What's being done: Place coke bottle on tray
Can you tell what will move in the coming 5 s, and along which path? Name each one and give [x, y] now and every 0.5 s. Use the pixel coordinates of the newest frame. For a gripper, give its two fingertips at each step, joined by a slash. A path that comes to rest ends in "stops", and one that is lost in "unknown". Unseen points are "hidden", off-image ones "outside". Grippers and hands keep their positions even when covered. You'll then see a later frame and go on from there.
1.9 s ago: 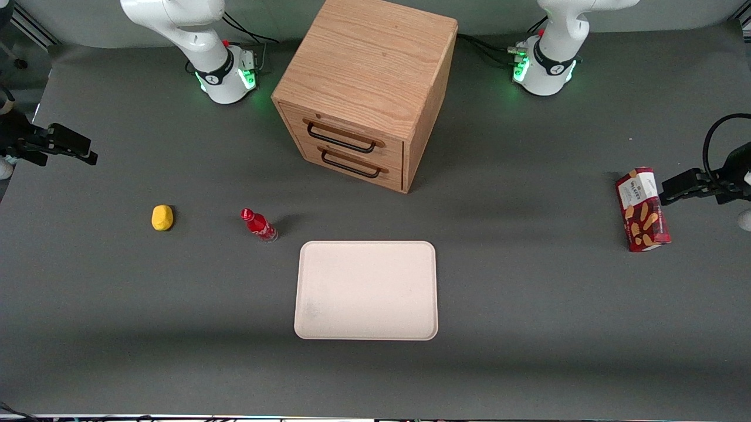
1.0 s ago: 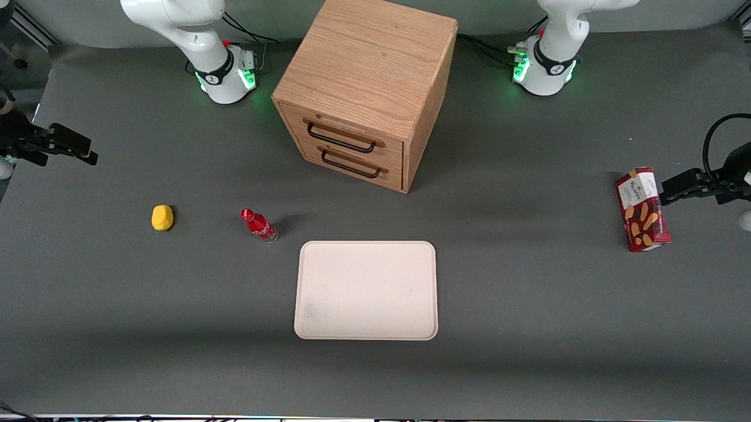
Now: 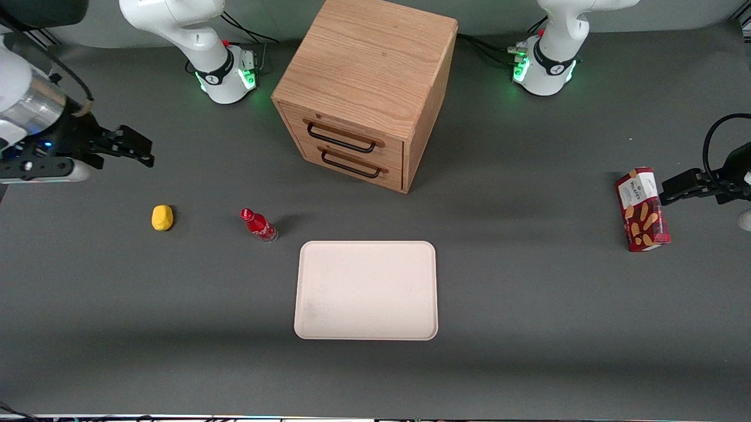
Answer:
red coke bottle: [259, 225] [259, 225] [259, 225] [259, 225] [259, 225] [259, 225] [259, 225] [259, 225] [263, 226] [261, 223] [245, 208]
gripper: [105, 165]/[151, 163] [146, 168]/[193, 168] [161, 176]/[208, 176] [180, 201]/[224, 201] [208, 222]/[247, 222] [229, 223]/[264, 222] [235, 221]/[268, 221] [236, 221]/[268, 220] [248, 222]/[259, 222] [248, 222]/[258, 222] [227, 207]/[239, 207]

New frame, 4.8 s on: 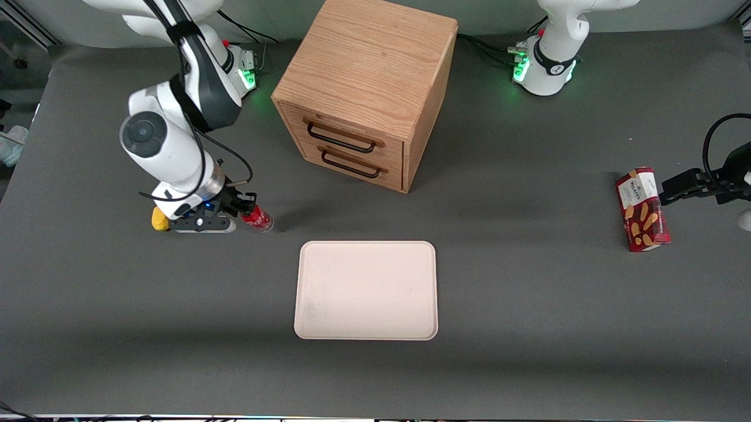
red coke bottle: [255, 217] [229, 192] [209, 174] [219, 182] [256, 208] [298, 238] [310, 261] [317, 283] [317, 289] stops
gripper: [238, 214]/[249, 214] [208, 192]/[221, 192] [175, 159]/[189, 159] [187, 169]/[201, 169] [231, 213]/[245, 213] [284, 235]/[298, 236] [290, 260]/[303, 261] [302, 283]/[313, 284] [303, 289]/[314, 290] [298, 287]/[320, 290] [290, 283]/[325, 287]

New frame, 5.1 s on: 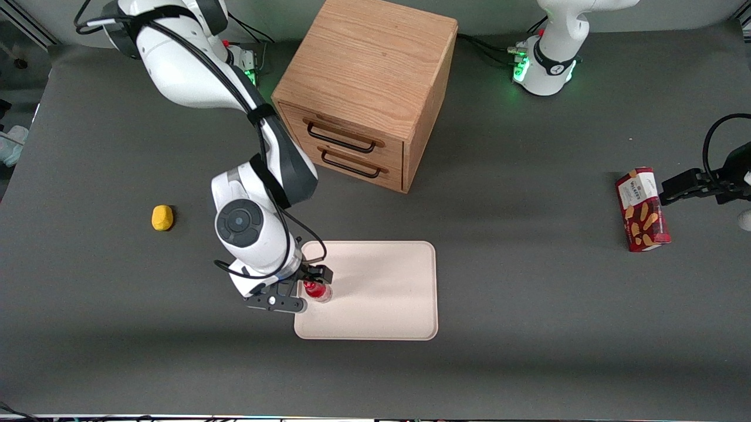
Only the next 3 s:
gripper: [287, 279]/[323, 283] [266, 239]/[307, 242] [226, 190]/[270, 193] [150, 164]/[194, 164] [89, 169]/[133, 167] [57, 182]/[101, 178] [57, 184]/[101, 181]

